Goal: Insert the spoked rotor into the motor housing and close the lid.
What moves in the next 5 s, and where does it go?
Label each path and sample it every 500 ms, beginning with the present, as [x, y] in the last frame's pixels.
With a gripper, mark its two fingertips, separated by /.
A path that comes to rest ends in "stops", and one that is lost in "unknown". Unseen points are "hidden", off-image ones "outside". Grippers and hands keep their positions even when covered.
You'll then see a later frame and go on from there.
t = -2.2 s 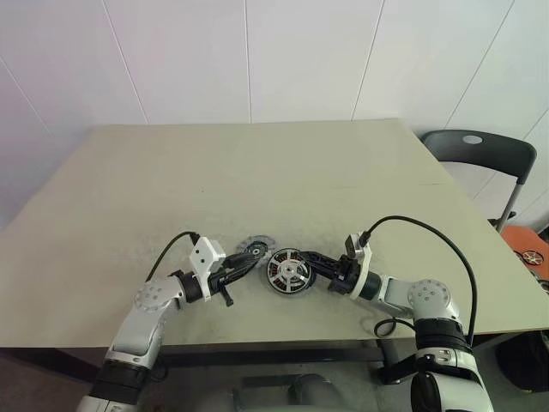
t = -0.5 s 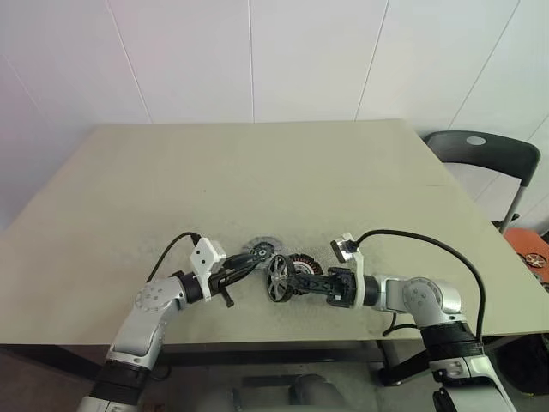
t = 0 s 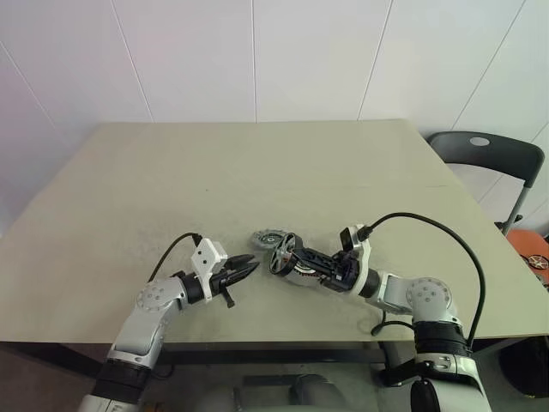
spoked rotor: [286, 254] [277, 259] [263, 244] [259, 255] [263, 239] [269, 226] [276, 230] [274, 240] [267, 240] [269, 241] [269, 245]
motor housing with copper coils: [302, 267] [296, 268] [279, 259] stops
round grey lid: [271, 239] [268, 239] [252, 233] [246, 241] [248, 238] [250, 235] stops
left gripper: [255, 256]/[260, 263] [255, 257]/[260, 264] [257, 260]/[256, 269] [248, 261]/[251, 268] [240, 258]/[245, 266] stops
right gripper: [293, 250]/[291, 256] [282, 253]/[280, 259] [272, 237]/[268, 242] [265, 244]/[262, 249] [271, 228]/[267, 233] [277, 215]/[274, 220] [285, 219]/[281, 224] [280, 229]/[277, 234] [274, 229]/[270, 234] [274, 229]/[271, 234] [276, 234]/[273, 240]

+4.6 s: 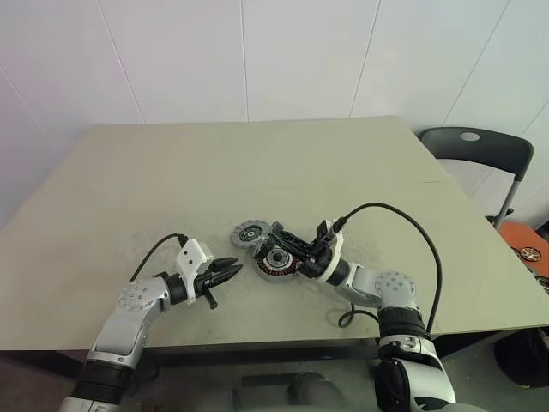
spoked rotor: [268, 241] [269, 247] [271, 252] [273, 255] [279, 255] [280, 254] [276, 254] [280, 259] stops
round grey lid: [251, 233] [251, 233] [251, 233] [252, 233] [254, 234] [256, 234] [256, 233] [257, 233] [259, 233] [257, 233] [264, 232]
left gripper: [238, 258]/[244, 264] [239, 258]/[244, 265] [239, 258]/[244, 265] [241, 259]/[246, 266] [245, 261]/[249, 268] [246, 261]/[250, 268] [247, 261]/[251, 268] [247, 261]/[252, 267] [248, 258]/[252, 264] stops
right gripper: [274, 229]/[271, 234] [276, 235]/[273, 241] [277, 241]/[275, 248] [277, 245]/[275, 251] [280, 246]/[279, 251] [281, 250]/[281, 255] [285, 251]/[284, 258] [295, 238]/[289, 250] [279, 225]/[276, 234] [280, 245]/[281, 249] [286, 254]/[286, 258]

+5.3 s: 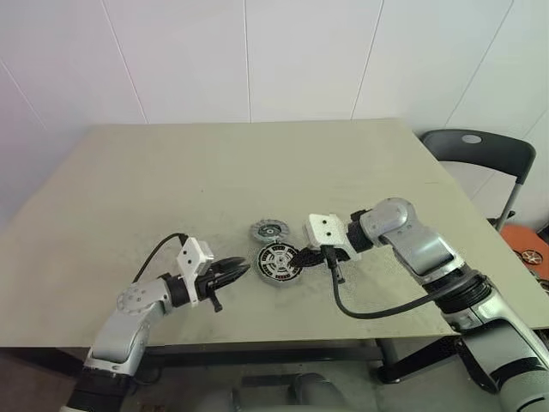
spoked rotor: [280, 262] [281, 263] [280, 263] [278, 257] [284, 252] [283, 259] [293, 261] [292, 270] [287, 278] stops
motor housing with copper coils: [280, 265] [280, 265] [280, 265] [277, 259] [284, 256] [282, 264] [292, 264] [291, 273] [287, 281] stops
round grey lid: [269, 231] [271, 231] [270, 231] [279, 227] [308, 225] [307, 237] [322, 249] [327, 260] [330, 270] [336, 274] [333, 269]
left gripper: [245, 258]/[250, 265] [241, 264]/[245, 270] [240, 263]/[245, 270] [239, 262]/[244, 268] [239, 261]/[244, 268] [238, 262]/[244, 269] [235, 262]/[240, 268] [233, 264]/[238, 270] [232, 264]/[236, 270] [237, 260]/[242, 266] [245, 262]/[249, 268]
right gripper: [290, 260]/[288, 264] [294, 247]/[309, 275] [290, 249]/[307, 285] [289, 248]/[298, 271] [293, 246]/[298, 272] [292, 252]/[291, 279] [301, 257]/[296, 277] [298, 269]/[295, 290] [290, 281]/[290, 303] [297, 266]/[297, 270] [318, 293]/[320, 298]

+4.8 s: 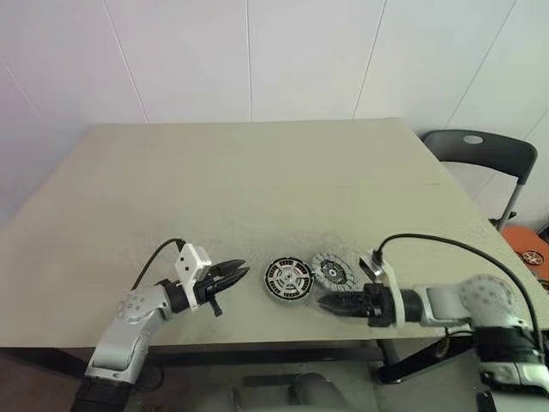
spoked rotor: [288, 278] [288, 278] [288, 278] [300, 283] [303, 284] [304, 290] [302, 293] [301, 296] [299, 299] [293, 299] [290, 298]
motor housing with copper coils: [288, 281] [288, 281] [288, 281] [299, 287] [302, 289] [303, 294] [302, 296] [301, 299] [299, 301] [293, 301] [290, 301]
round grey lid: [334, 272] [333, 264] [331, 257] [317, 240] [317, 251] [305, 273] [304, 282] [302, 292] [299, 299] [291, 297] [290, 296]
left gripper: [245, 261]/[250, 268] [245, 262]/[249, 269] [244, 264]/[248, 271] [242, 258]/[246, 264] [239, 257]/[244, 264] [238, 255]/[243, 262] stops
right gripper: [317, 300]/[319, 305] [318, 282]/[321, 288] [319, 264]/[322, 270] [310, 249]/[313, 256] [317, 257]/[313, 265] [323, 272]/[317, 290] [317, 275]/[311, 300] [311, 278]/[305, 310] [300, 279]/[295, 318] [291, 275]/[285, 308] [288, 275]/[283, 312]

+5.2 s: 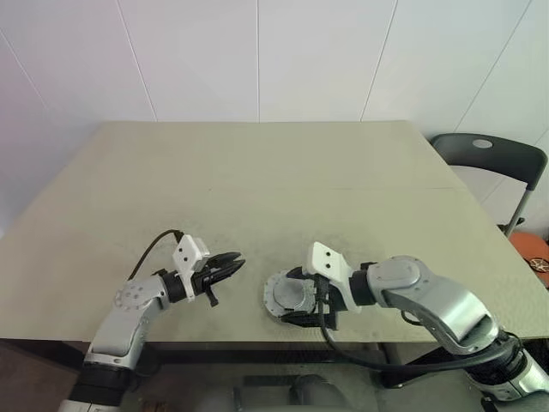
left gripper: [241, 253]/[246, 260] [237, 273]/[241, 282] [234, 282]/[238, 290] [234, 280]/[238, 289] [234, 279]/[238, 287] [235, 277]/[239, 286] [236, 271]/[239, 280] [238, 270]/[241, 277] stops
right gripper: [286, 275]/[280, 318] [286, 272]/[281, 318] [282, 270]/[278, 315] [281, 265]/[277, 307] [281, 260]/[275, 299] [281, 260]/[277, 298] [294, 276]/[293, 318] [282, 274]/[275, 316] [260, 266]/[257, 284] [271, 263]/[264, 303] [282, 259]/[275, 298]

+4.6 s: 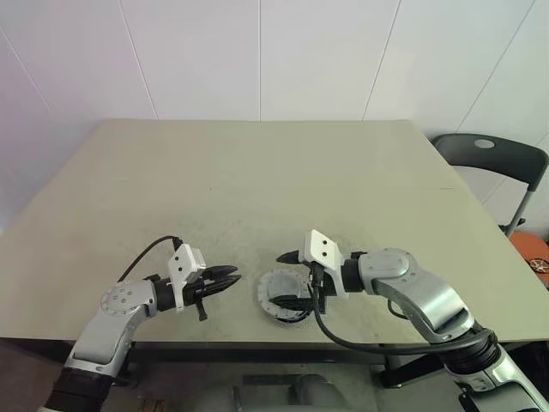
right gripper: [276, 260]/[269, 300] [283, 259]/[277, 298] [291, 258]/[286, 296] [295, 258]/[291, 295] [296, 264]/[295, 303] [289, 265]/[290, 306] [281, 266]/[284, 307] [274, 271]/[278, 310] [274, 273]/[279, 308] [278, 272]/[282, 306] [279, 274]/[284, 308]

